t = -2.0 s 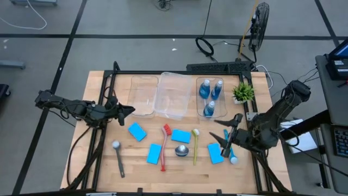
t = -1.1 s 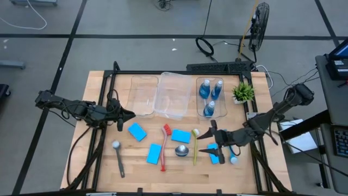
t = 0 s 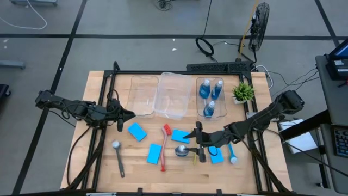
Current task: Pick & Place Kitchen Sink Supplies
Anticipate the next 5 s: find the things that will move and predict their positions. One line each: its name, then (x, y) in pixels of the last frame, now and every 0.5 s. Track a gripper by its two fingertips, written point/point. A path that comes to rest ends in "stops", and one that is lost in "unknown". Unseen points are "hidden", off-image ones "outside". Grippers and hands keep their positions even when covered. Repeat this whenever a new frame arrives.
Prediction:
robot's right gripper: (183, 148)/(183, 138) (182, 149)/(181, 140) (181, 151)/(180, 142) (182, 155)/(181, 145) (184, 159)/(183, 149) (185, 159)/(183, 149) (185, 157)/(183, 147) (184, 154)/(182, 145) (184, 158)/(181, 148) (185, 158)/(182, 149) (181, 159)/(178, 150)

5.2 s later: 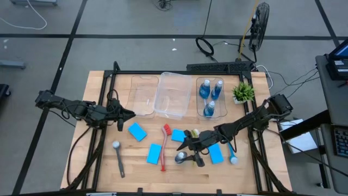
blue dish soap bottle: (181, 157) (181, 158) (179, 156) (185, 136) (199, 107) (213, 90) (220, 88) (219, 91) (219, 94) (219, 97) (218, 99)
robot's right gripper: (180, 160)/(177, 151) (180, 159)/(177, 153) (179, 156)/(177, 151) (190, 134)/(188, 128) (202, 105)/(204, 100) (220, 82)/(225, 79) (221, 84)/(227, 82) (220, 87)/(225, 85) (222, 91)/(227, 90) (222, 93)/(227, 91) (220, 96)/(224, 94)

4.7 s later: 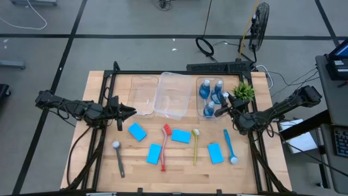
blue dish soap bottle: (219, 97) (217, 100) (216, 102) stops
robot's right gripper: (222, 94)/(226, 93) (220, 96)/(224, 94) (217, 98)/(221, 96) (216, 99)/(220, 97) (214, 99)/(219, 96) (215, 97)/(220, 94) (218, 96)/(222, 92) (222, 113)/(224, 107) (231, 127)/(231, 121) (235, 129)/(234, 123) (243, 126)/(243, 119)

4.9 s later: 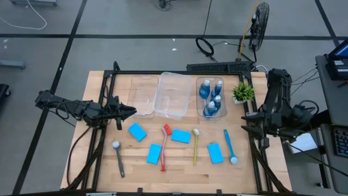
robot's right gripper: (242, 126)/(242, 118) (244, 124)/(245, 116) (229, 118)/(233, 110) (222, 110)/(228, 103) (207, 116)/(212, 108) (197, 118)/(199, 109) (201, 127)/(202, 120) (220, 135)/(220, 128) (232, 143)/(234, 137) (229, 145)/(232, 142) (228, 146)/(231, 142)

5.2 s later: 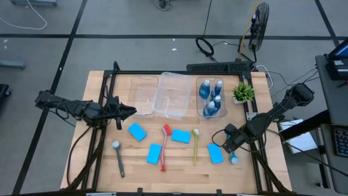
blue dish brush: (231, 148) (229, 148) (226, 148) (222, 147) (215, 143) (207, 128) (198, 113) (188, 99) (176, 90) (172, 87) (173, 91)
robot's right gripper: (228, 145)/(232, 142) (230, 144)/(231, 142) (227, 145)/(227, 144) (217, 146)/(217, 145) (212, 143)/(212, 143) (216, 137)/(214, 136) (204, 114)/(203, 113) (186, 96)/(186, 94) (173, 87)/(173, 86) (169, 85)/(170, 84) (170, 91)/(171, 90)

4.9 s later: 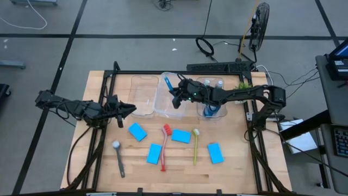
blue dish brush: (172, 90) (175, 94) (176, 94) (175, 98) stops
robot's left gripper: (136, 106)/(137, 108) (136, 106)/(137, 108) (136, 104)/(136, 106) (136, 104)/(136, 106) (136, 104)/(136, 106) (136, 103)/(136, 105) (144, 111)/(144, 113) (149, 117)/(150, 119) (155, 124)/(156, 126) (163, 135)/(164, 137) (162, 142)/(164, 144)
robot's right gripper: (170, 90)/(171, 89) (172, 94)/(173, 93) (173, 94)/(174, 93) (173, 94)/(175, 92) (171, 94)/(173, 91) (183, 101)/(183, 97) (202, 115)/(201, 111) (218, 116)/(217, 112) (228, 115)/(226, 111) (233, 115)/(232, 111) (234, 116)/(232, 112)

